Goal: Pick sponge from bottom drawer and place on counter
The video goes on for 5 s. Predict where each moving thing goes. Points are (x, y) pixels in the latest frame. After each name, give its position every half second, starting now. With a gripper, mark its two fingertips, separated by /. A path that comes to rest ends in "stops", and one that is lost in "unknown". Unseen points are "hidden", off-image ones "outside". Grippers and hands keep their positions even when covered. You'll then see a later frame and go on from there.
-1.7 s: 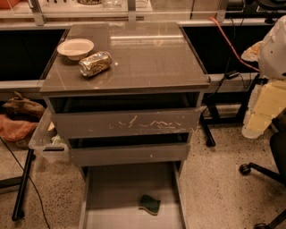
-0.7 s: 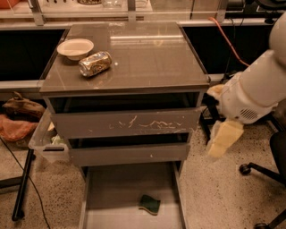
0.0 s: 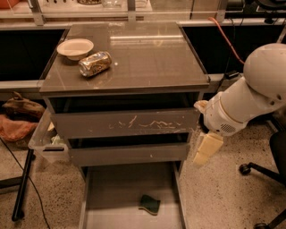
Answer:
robot gripper: (194, 105)/(197, 165) (191, 117)/(191, 171) (189, 125)/(188, 175) (184, 131)/(182, 179) (175, 140)/(172, 186) (169, 147)/(166, 191) (166, 149)/(162, 193) (163, 154)/(157, 196) (159, 161)/(154, 202) (155, 170)/(150, 208) (154, 175)/(148, 212)

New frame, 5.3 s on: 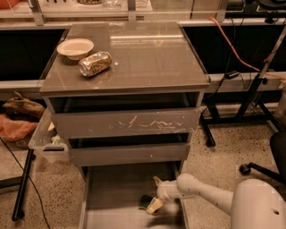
green and yellow sponge: (150, 205) (150, 205) (150, 205) (150, 205) (150, 205) (149, 206) (149, 207) (149, 204) (148, 198) (147, 198) (149, 195)
robot gripper: (154, 177)/(148, 213) (151, 180)/(147, 216) (149, 184)/(145, 219) (150, 186)/(146, 221) (151, 187)/(147, 223) (148, 193)/(145, 218) (145, 198)/(143, 212) (145, 195)/(143, 209) (144, 188)/(143, 204) (143, 189)/(142, 205) (144, 185)/(143, 203)

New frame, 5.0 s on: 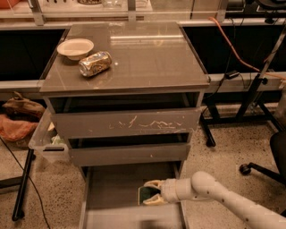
green and yellow sponge: (149, 195) (155, 178) (157, 173) (157, 164) (155, 140) (153, 125) (151, 109) (146, 90) (146, 73) (148, 63) (149, 65)
robot gripper: (144, 185)/(143, 203) (150, 167)/(148, 188) (152, 161)/(151, 183) (150, 152)/(150, 174) (147, 127)/(148, 152) (144, 111)/(146, 137) (141, 94)/(143, 121) (136, 75)/(140, 102) (136, 59)/(140, 85) (137, 50)/(142, 75) (140, 52)/(144, 76)

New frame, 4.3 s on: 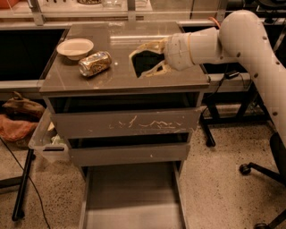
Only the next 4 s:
green and yellow sponge: (147, 63) (149, 64) (150, 66) (151, 67) (151, 65) (149, 67) stops
robot gripper: (137, 49)/(142, 75) (139, 51)/(143, 76) (141, 53)/(145, 76) (143, 55)/(146, 77) (143, 52)/(145, 75) (145, 37)/(148, 82) (149, 27)/(153, 82) (153, 18)/(157, 80) (172, 0)/(171, 63)

